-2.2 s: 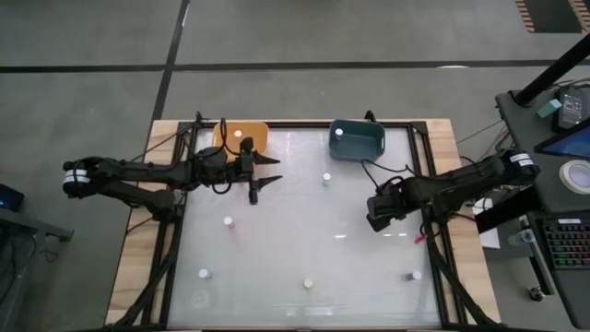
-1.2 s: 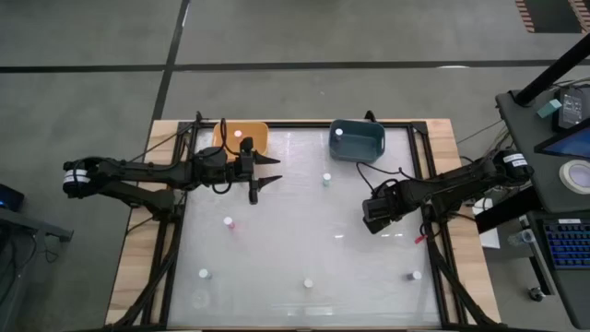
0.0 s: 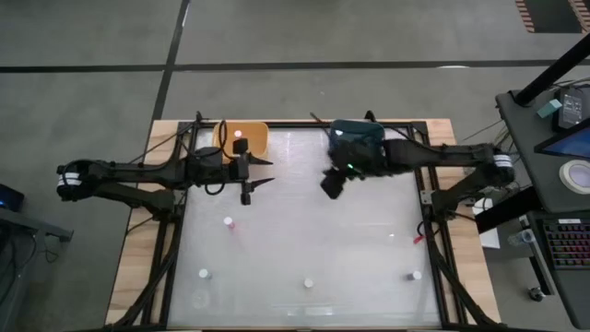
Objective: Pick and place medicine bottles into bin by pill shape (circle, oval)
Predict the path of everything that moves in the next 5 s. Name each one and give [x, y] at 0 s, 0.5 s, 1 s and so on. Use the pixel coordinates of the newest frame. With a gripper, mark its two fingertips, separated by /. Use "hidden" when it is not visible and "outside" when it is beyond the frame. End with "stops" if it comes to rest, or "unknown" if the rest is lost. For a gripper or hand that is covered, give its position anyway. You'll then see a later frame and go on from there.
wide white medicine bottle: hidden [292, 141] [301, 139] [303, 140] [297, 140] [282, 141] [276, 140] [273, 139] [271, 141] [270, 141] [268, 155]
robot's left gripper: [272, 164]/[273, 176] [260, 166]/[262, 178] [251, 152]/[254, 165] [249, 146]/[253, 159] [252, 144]/[257, 157] [247, 138]/[254, 153] [261, 136]/[267, 154] [269, 136]/[275, 154] [270, 138]/[274, 149] [269, 139]/[271, 146] [270, 151]/[270, 160]
robot's right gripper: [323, 170]/[327, 164] [294, 142]/[297, 135] [305, 140]/[307, 133] [309, 139]/[312, 132] [308, 139]/[311, 132] [288, 139]/[290, 132] [275, 145]/[276, 138] [273, 143]/[275, 136] [274, 143]/[275, 136] [277, 141]/[279, 128] [286, 155]/[286, 142]

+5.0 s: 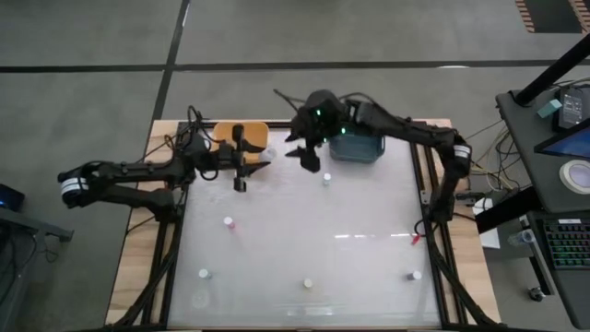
wide white medicine bottle: [268, 155] [268, 148] [277, 155] [285, 161] [291, 166] [294, 165] [293, 165] [297, 175] [300, 185] stops
robot's left gripper: [270, 151]/[270, 160] [272, 147]/[272, 155] [281, 159]/[280, 168] [293, 163]/[291, 172] [296, 163]/[294, 173] [298, 163]/[297, 173] [298, 164]/[296, 175] [294, 160]/[292, 175] [290, 157]/[289, 173] [297, 168]/[297, 181] [297, 179]/[297, 191]
robot's right gripper: [286, 155]/[286, 142] [287, 162]/[289, 148] [291, 172]/[292, 155] [291, 174]/[291, 158] [292, 176]/[291, 160] [292, 174]/[291, 160] [291, 174]/[291, 162] [292, 175]/[291, 164] [292, 172]/[292, 164] [311, 169]/[312, 169] [320, 170]/[320, 170]

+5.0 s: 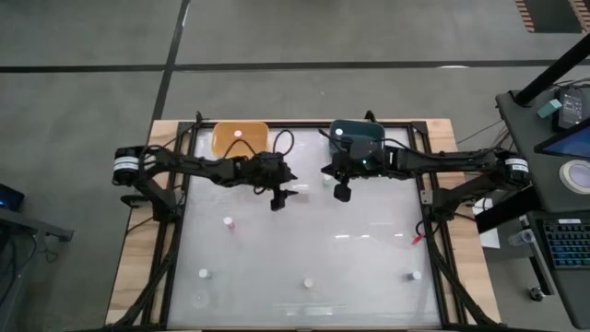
wide white medicine bottle: [301, 188] [301, 187] [302, 184] [276, 176] [228, 145] [240, 145] hidden hidden [239, 145] stops
robot's left gripper: [297, 179]/[297, 191] [296, 183]/[296, 195] [297, 182]/[299, 191] [276, 167]/[278, 177] [222, 143]/[227, 151] [225, 135]/[230, 143] [256, 144]/[259, 154] [273, 166]/[273, 177] [251, 169]/[256, 177] [234, 167]/[245, 173] [235, 171]/[246, 178]

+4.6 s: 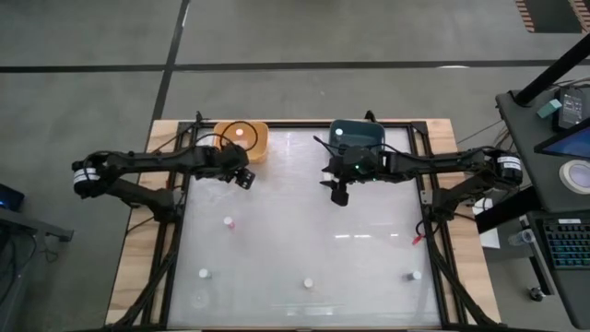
robot's left gripper: [233, 167]/[245, 174] [236, 171]/[247, 178] [238, 173]/[243, 177] [245, 173]/[249, 176] [253, 169]/[257, 172] [259, 154]/[262, 158] [253, 131]/[256, 135] stops
robot's right gripper: [319, 181]/[320, 171] [319, 182]/[321, 171] [319, 182]/[321, 171] [321, 185]/[322, 174] [327, 186]/[327, 175] [339, 184]/[339, 172] stops

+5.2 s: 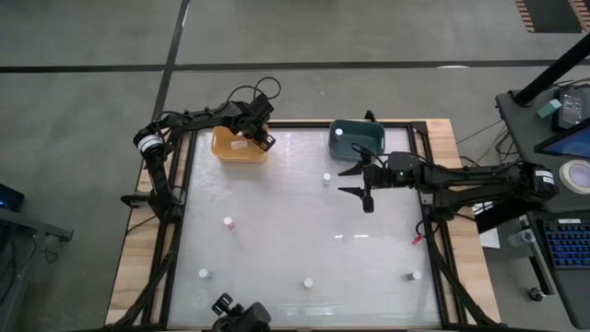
robot's left gripper: [255, 132]/[259, 136] [250, 128]/[258, 135] [266, 123]/[273, 133] [282, 142]/[285, 157] [277, 146]/[281, 161] [260, 179]/[259, 196] [251, 218]/[245, 236] [250, 225]/[242, 243] stops
robot's right gripper: [337, 187]/[337, 175] [337, 187]/[337, 175] [341, 188]/[342, 178] [349, 199]/[351, 193] [360, 240]/[365, 235] [392, 275]/[401, 269] [412, 283]/[423, 279] [417, 288]/[429, 284] [414, 286]/[431, 279] [411, 282]/[427, 276] [412, 281]/[423, 276]

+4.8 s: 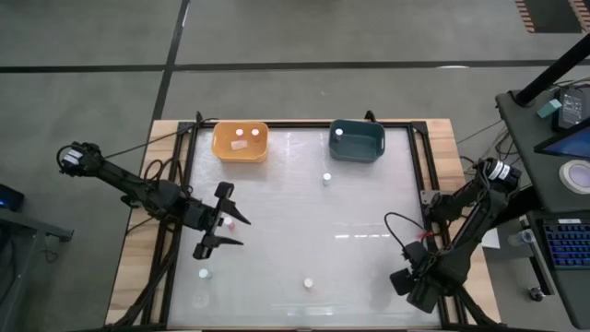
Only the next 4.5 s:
robot's left gripper: [250, 224]/[244, 242] [250, 224]/[244, 242] [250, 224]/[244, 242] [254, 217]/[249, 235] [259, 203]/[258, 221] [261, 199]/[260, 216] [261, 192]/[261, 208] [262, 183]/[263, 200] stops
robot's right gripper: [411, 282]/[424, 276] [413, 281]/[421, 278] [414, 280]/[420, 278] [392, 275]/[398, 272] [369, 239]/[373, 235] [351, 180]/[356, 176] [355, 143]/[359, 140] [349, 132]/[353, 128] stops

